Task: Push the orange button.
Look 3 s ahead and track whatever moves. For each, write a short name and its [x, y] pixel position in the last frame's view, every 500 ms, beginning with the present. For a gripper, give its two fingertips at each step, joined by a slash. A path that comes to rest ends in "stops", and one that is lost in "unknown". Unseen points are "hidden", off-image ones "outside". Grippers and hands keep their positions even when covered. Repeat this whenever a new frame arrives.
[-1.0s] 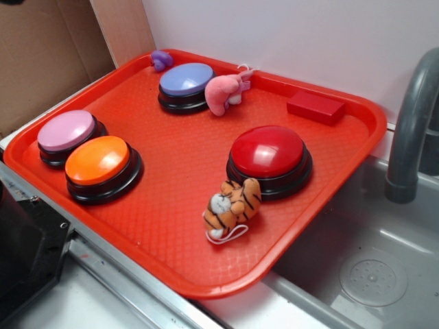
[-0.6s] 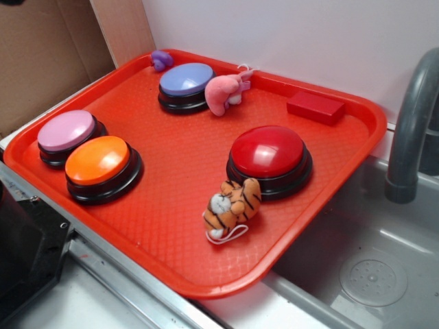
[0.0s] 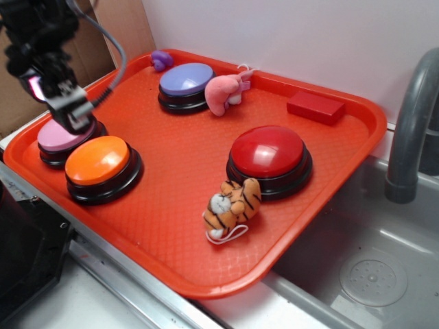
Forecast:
robot's right gripper: [55, 105]/[82, 128] [91, 134]/[112, 163] [104, 147]/[125, 175] [84, 127]/[105, 154] [56, 92]/[81, 117] [45, 78]/[71, 103] [46, 76]/[73, 100]

